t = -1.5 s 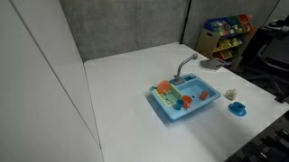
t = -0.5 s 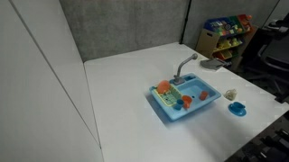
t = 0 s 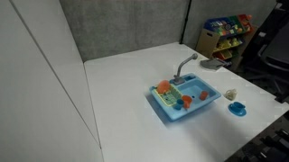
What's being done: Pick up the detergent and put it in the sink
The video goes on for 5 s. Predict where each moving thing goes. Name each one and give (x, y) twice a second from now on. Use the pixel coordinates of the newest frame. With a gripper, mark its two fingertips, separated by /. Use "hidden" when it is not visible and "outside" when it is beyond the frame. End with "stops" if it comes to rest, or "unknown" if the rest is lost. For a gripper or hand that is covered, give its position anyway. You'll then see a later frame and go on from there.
gripper: (268, 40)/(258, 44) (261, 46)/(249, 50) (252, 55)/(239, 59) (248, 62)/(235, 65) (248, 61)/(235, 64) (251, 62)/(239, 65) (247, 68)/(236, 71) (244, 74)/(233, 77) (240, 80)/(230, 83) (239, 85)/(229, 89) (239, 89)/(229, 93)

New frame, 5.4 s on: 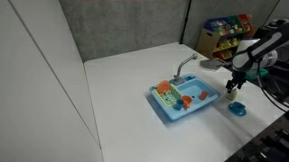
small cream detergent bottle: (231, 94) (231, 94) (231, 94) (232, 94) (235, 92) (243, 85) (247, 81) (246, 80) (239, 75) (233, 72) (228, 73)
gripper: (239, 89)/(230, 93) (239, 90)/(230, 94) (238, 92)/(230, 96) (233, 95)/(230, 97) (236, 93)/(233, 94) (245, 85)/(242, 86) (249, 83)/(246, 84) (249, 82)/(246, 84) (242, 75)/(239, 76) (231, 73)/(228, 74) (227, 74)/(223, 76)

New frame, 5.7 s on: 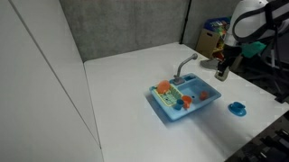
small cream detergent bottle: (222, 74) (216, 77) (210, 80) (204, 83) (203, 85) (199, 87) (196, 89) (194, 91) stops
gripper: (224, 74)/(221, 76) (214, 75)/(211, 77) (207, 81)/(204, 84) (206, 82)/(203, 85) (206, 84)/(203, 86) (201, 87)/(198, 89) (197, 89)/(194, 91) (195, 90)/(192, 92) (195, 92)/(192, 94) (195, 92)/(190, 95) (197, 88)/(188, 93)

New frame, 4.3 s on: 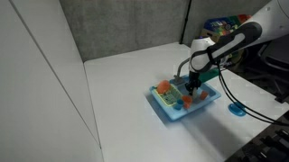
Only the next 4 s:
gripper: (195, 93)/(191, 95) (197, 90)/(188, 94) (199, 85)/(189, 89) (206, 81)/(196, 85) (218, 78)/(207, 83) (234, 72)/(222, 76) (250, 65)/(236, 69) (265, 55)/(250, 59) (279, 42)/(263, 45)

